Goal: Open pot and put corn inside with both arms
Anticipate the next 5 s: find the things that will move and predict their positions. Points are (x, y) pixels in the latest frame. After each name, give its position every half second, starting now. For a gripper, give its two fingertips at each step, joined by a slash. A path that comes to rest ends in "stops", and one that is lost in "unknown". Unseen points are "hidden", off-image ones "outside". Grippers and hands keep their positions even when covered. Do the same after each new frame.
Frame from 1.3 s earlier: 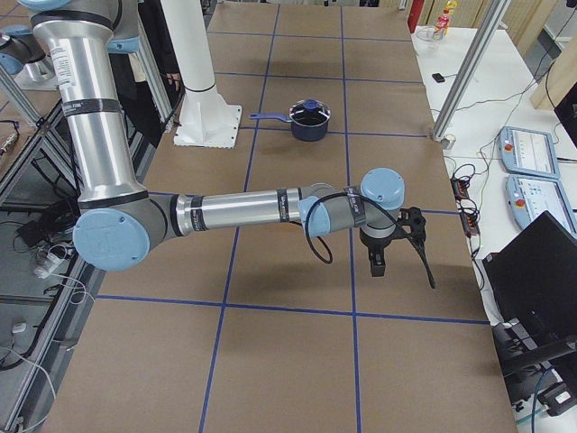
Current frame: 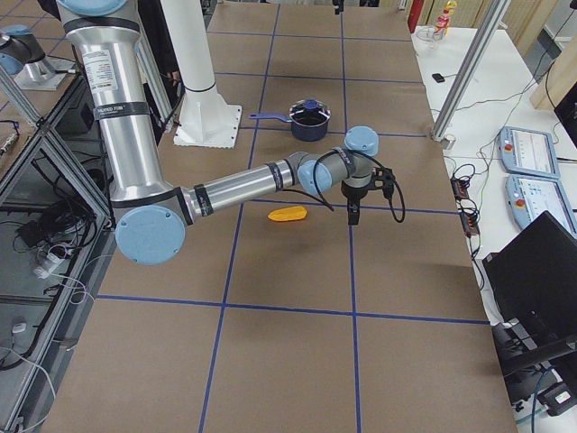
yellow corn cob: (288, 214) (288, 214) (288, 214) (288, 214) (288, 214) (288, 214) (288, 212) (292, 210) (297, 207) (301, 204) (309, 189)
glass lid with blue knob: (310, 111) (310, 111) (310, 111) (310, 111) (310, 111) (310, 111) (310, 111) (310, 111) (310, 111) (310, 111) (314, 98)
robot's left gripper: (339, 12)/(335, 15) (338, 28)/(335, 31) (326, 39)/(324, 46) (317, 58)/(316, 66) (318, 68)/(318, 77) (322, 77)/(322, 86) (318, 86)/(319, 97) (314, 93)/(314, 104) (310, 100)/(309, 112) (309, 105)/(309, 114) (312, 98)/(311, 106)
robot's right gripper: (351, 200)/(352, 224) (326, 195)/(326, 217) (311, 189)/(310, 210) (301, 197)/(301, 216) (295, 202)/(295, 221) (293, 207)/(294, 218) (294, 207)/(294, 216) (301, 202)/(301, 211) (305, 201)/(305, 211) (308, 199)/(308, 209) (312, 191)/(312, 201)

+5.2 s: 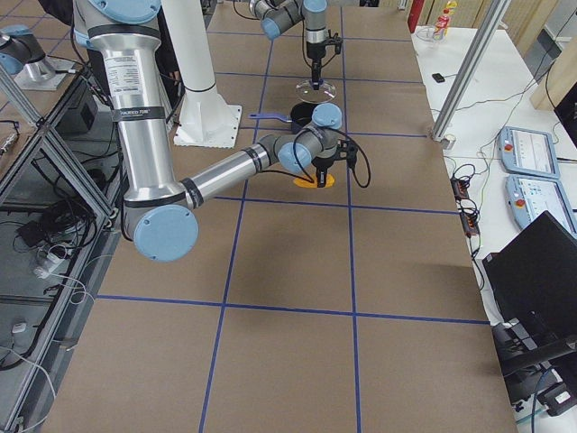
yellow corn cob: (314, 181) (313, 161) (311, 140) (310, 120) (307, 112) (306, 111) (305, 113) (305, 113) (306, 116) (308, 124) (308, 127)
glass lid with blue knob: (316, 90) (319, 76) (323, 62) (326, 49) (323, 46) (320, 45) (319, 45) (319, 45) (319, 47) (318, 50) (318, 52)
robot's left gripper: (315, 85)/(314, 92) (319, 65)/(317, 71) (325, 53)/(321, 60) (327, 44)/(322, 50) (325, 41)/(320, 46) (320, 40)/(315, 45) stops
robot's right gripper: (319, 177)/(319, 187) (326, 147)/(325, 156) (321, 129)/(319, 137) (317, 116)/(315, 124) (312, 107)/(311, 115) (311, 107)/(309, 114) (309, 112)/(308, 119) (310, 112)/(308, 119) (313, 109)/(311, 117) (321, 101)/(318, 116) (325, 100)/(322, 115)

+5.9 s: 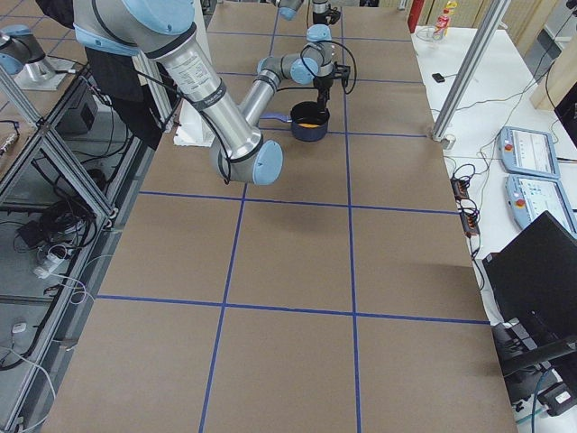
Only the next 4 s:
robot's left gripper: (320, 44)/(315, 49) (322, 42)/(315, 49) (322, 40)/(315, 47) (326, 29)/(319, 35) (331, 12)/(323, 17) (333, 2)/(325, 8) stops
robot's right gripper: (326, 100)/(323, 115) (327, 101)/(324, 116) (342, 112)/(341, 127) (366, 141)/(369, 159) (377, 174)/(381, 196) (367, 216)/(372, 242) (354, 239)/(355, 269) (348, 246)/(347, 276) (347, 244)/(347, 274)

